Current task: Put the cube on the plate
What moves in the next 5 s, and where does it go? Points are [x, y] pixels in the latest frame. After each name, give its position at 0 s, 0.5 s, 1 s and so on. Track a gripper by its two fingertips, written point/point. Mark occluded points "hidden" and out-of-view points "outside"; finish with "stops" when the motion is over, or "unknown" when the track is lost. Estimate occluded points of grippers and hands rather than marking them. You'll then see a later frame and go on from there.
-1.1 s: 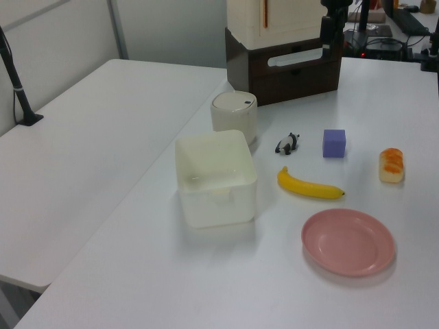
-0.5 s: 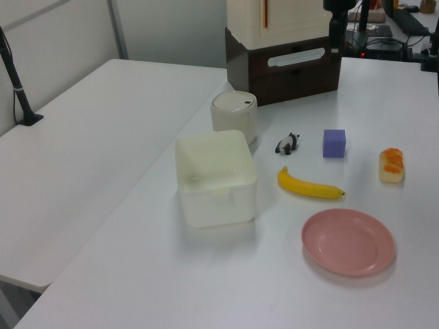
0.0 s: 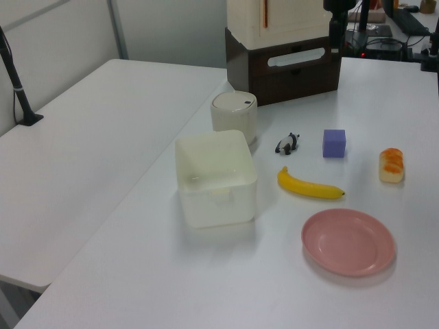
purple cube: [334, 143] [334, 143] [334, 143] [334, 143] [334, 141] [327, 153] [338, 180] [356, 219] [367, 236] stops
gripper: [340, 47]/[335, 61] [338, 56]/[331, 70] [337, 100]/[333, 117] [337, 122]/[335, 140] [336, 132]/[335, 148] [328, 143]/[329, 155] [336, 169]/[342, 185] [351, 205]/[367, 228] [328, 186]/[338, 216] [304, 110]/[299, 132] [326, 62]/[319, 76]

